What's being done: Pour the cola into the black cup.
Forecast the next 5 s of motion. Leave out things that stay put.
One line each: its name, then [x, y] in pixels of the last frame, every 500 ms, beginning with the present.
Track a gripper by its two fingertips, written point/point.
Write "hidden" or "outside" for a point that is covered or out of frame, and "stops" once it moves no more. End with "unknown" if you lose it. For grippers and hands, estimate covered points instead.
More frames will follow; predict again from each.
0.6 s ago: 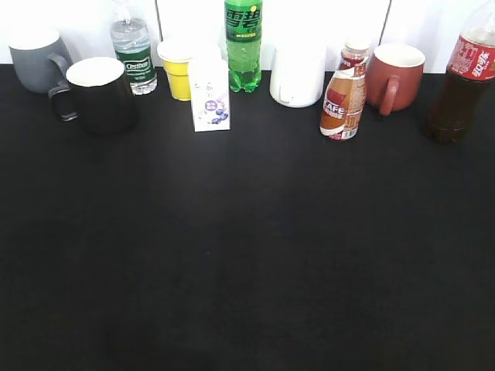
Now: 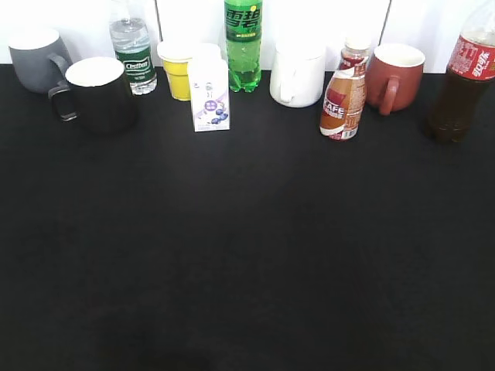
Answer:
black mug with white interior: [97, 96] [84, 91] [71, 87] [58, 82] [58, 94] [59, 107] [75, 125] [164, 166] [173, 174] [176, 176] [176, 177]
cola bottle with red label: [466, 75] [466, 75] [466, 75] [466, 75] [466, 75] [465, 76] [445, 75] [324, 73] [286, 72] [279, 67] [281, 64]
robot's left gripper: outside outside/[19, 124] [42, 100]/[64, 100] [21, 70]/[24, 69] [14, 96]/[16, 96] [13, 96]/[16, 96] [27, 99]/[30, 100] [136, 130]/[139, 131] [146, 134]/[149, 135] [151, 130]/[154, 132] [151, 130]/[154, 132]
robot's right gripper: outside outside outside outside outside [450, 91]/[493, 94] [444, 99]/[470, 97] [297, 96]/[321, 71] [305, 78]/[314, 43] [315, 52]/[320, 16] [316, 49]/[321, 14]

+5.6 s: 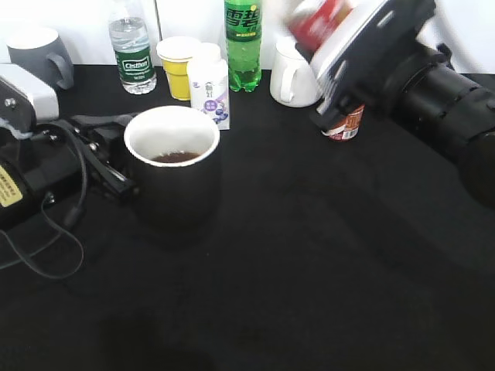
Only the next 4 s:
black mug with white interior: [171, 166] [110, 116] [84, 97] stops
cola bottle with red label: [333, 37] [389, 38] [475, 50] [491, 69] [474, 64] [466, 68] stops
robot's left gripper: [143, 125]/[146, 126] [21, 84]/[24, 84] [42, 90]/[47, 90] outside/[20, 89] [22, 41]/[47, 42] [41, 142]/[66, 145] outside outside outside
robot's right gripper: [308, 50]/[333, 21] [382, 42]/[413, 39] [455, 49]/[487, 51] outside [443, 90]/[473, 91] [464, 153]/outside outside outside outside

